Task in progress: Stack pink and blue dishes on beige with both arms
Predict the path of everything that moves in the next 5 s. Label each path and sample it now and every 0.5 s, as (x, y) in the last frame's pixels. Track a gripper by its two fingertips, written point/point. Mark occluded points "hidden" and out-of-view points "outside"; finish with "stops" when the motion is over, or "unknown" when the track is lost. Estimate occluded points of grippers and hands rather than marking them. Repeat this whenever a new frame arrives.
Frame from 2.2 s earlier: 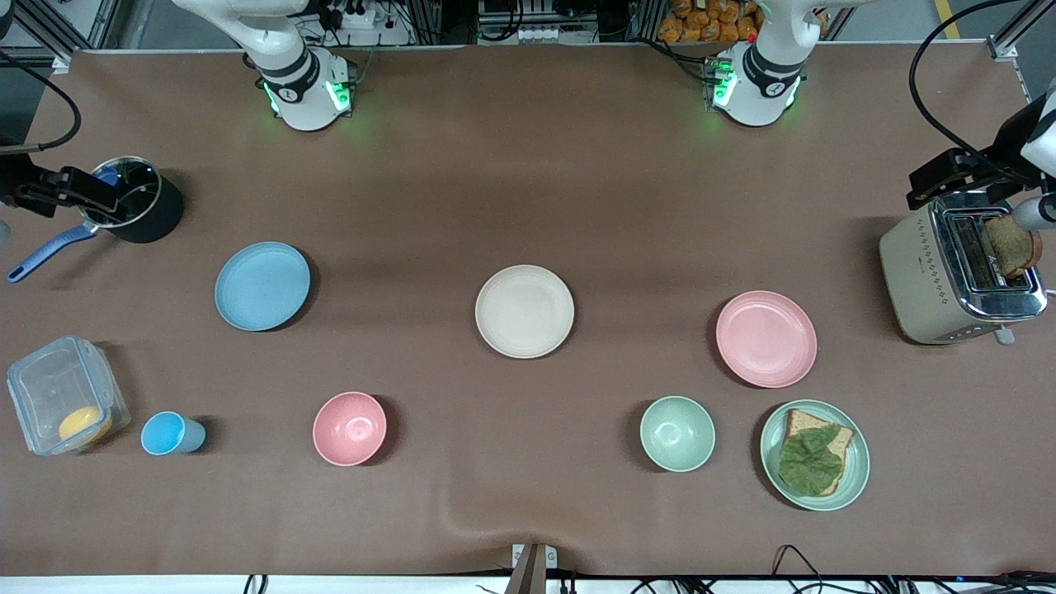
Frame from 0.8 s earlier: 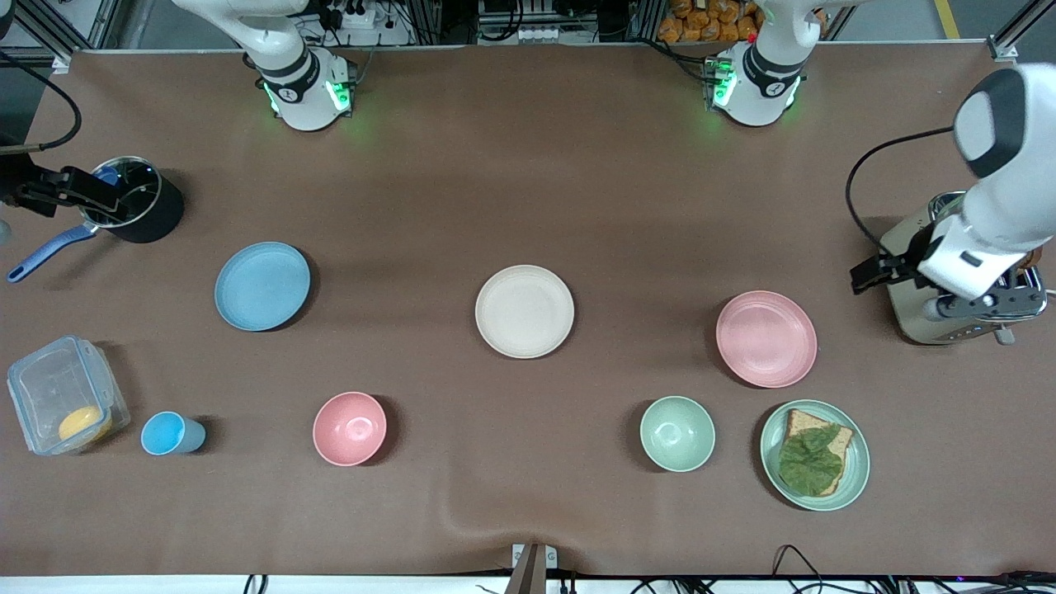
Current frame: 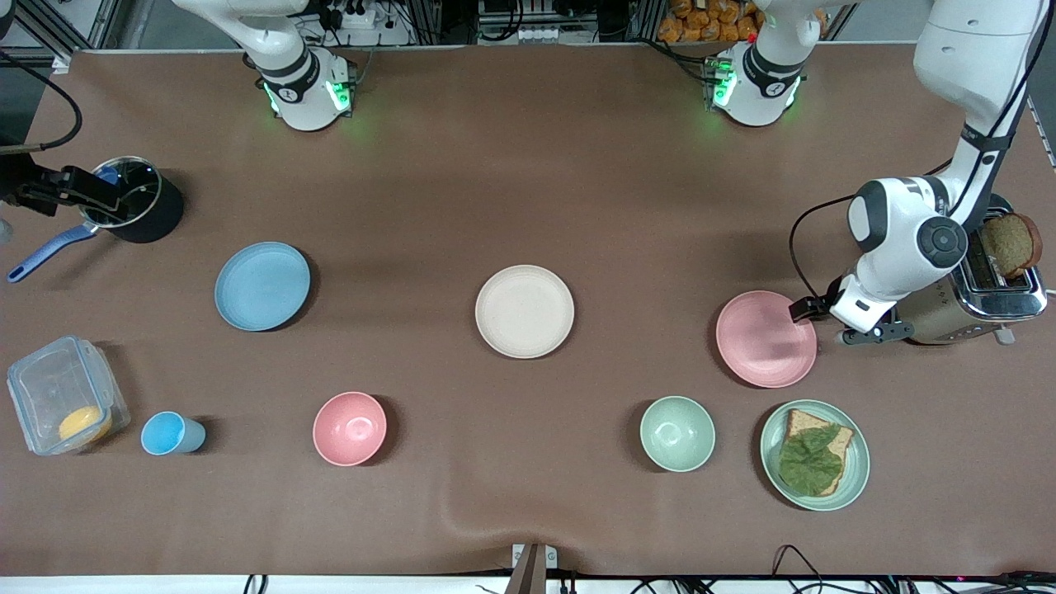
pink plate: (766, 338) (762, 337) (715, 327) (668, 317) (622, 308) (582, 306) (542, 304) (527, 305) stops
robot's left gripper: (796, 320)/(837, 314) (800, 324)/(825, 320) (803, 338)/(805, 338) (773, 338)/(776, 338) (661, 304)/(663, 304) (604, 300)/(606, 300) (581, 302)/(583, 302) (573, 304)/(575, 304) (571, 304)/(573, 304) (557, 310)/(586, 310) (633, 334)/(683, 330)
robot's right gripper: (59, 210)/(124, 213) (59, 209)/(124, 212) (74, 214)/(137, 217) (92, 216)/(152, 220) (104, 225)/(158, 226) (151, 265)/(196, 260) (176, 284)/(215, 279) (196, 287)/(231, 281) (212, 289)/(240, 282) (230, 286)/(231, 286) (226, 281)/(227, 280)

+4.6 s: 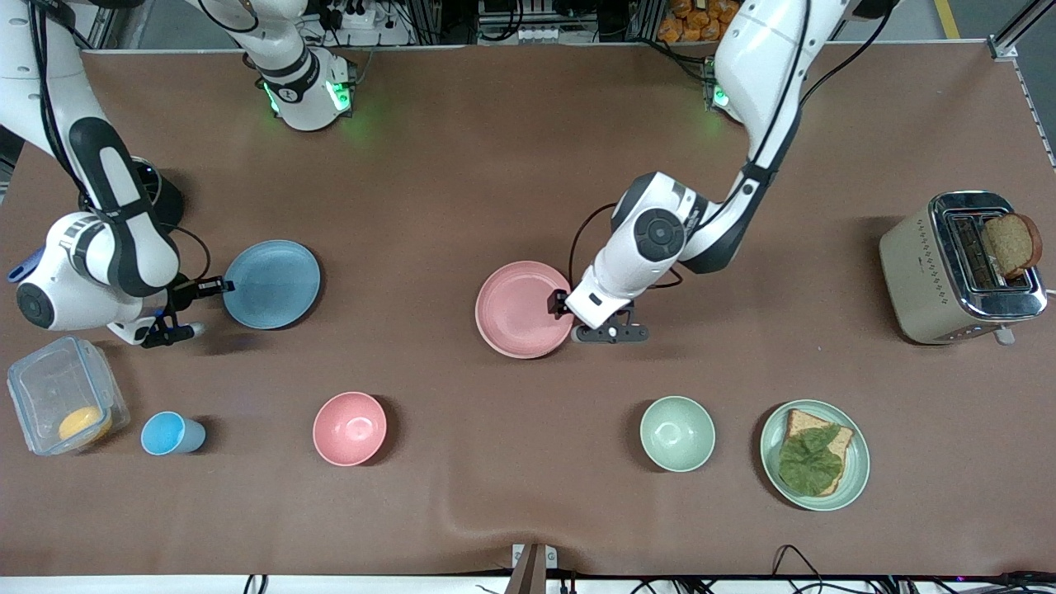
blue plate: (272, 284) (270, 278) (276, 276) (321, 286) (388, 298) (452, 303) (516, 308) (522, 307) stops
robot's left gripper: (558, 315)/(595, 315) (670, 335)/(721, 329) (775, 301)/(833, 288) (859, 254)/(925, 244) (887, 235)/(953, 223) (891, 232)/(958, 220) (892, 229)/(959, 218) (889, 230)/(956, 218) (885, 231)/(952, 220) stops
robot's right gripper: (229, 286)/(230, 285) (226, 279)/(227, 278) (227, 277)/(228, 277) (264, 282)/(265, 282) (354, 280)/(355, 281) (441, 285)/(443, 285) (474, 289)/(476, 290) (484, 282)/(486, 282) (476, 280)/(492, 284) (449, 293)/(487, 304) (373, 304)/(415, 317)

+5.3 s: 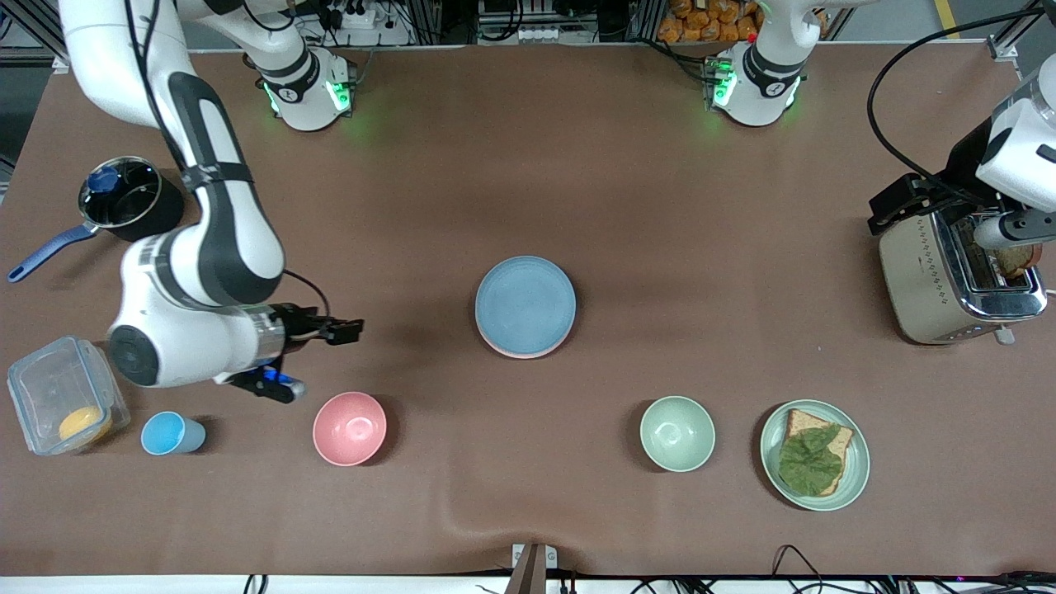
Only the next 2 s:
robot's right gripper: (318, 312)/(361, 324) (204, 312)/(251, 326) (94, 261)/(150, 272) (50, 232)/(113, 240) (60, 230)/(124, 237)

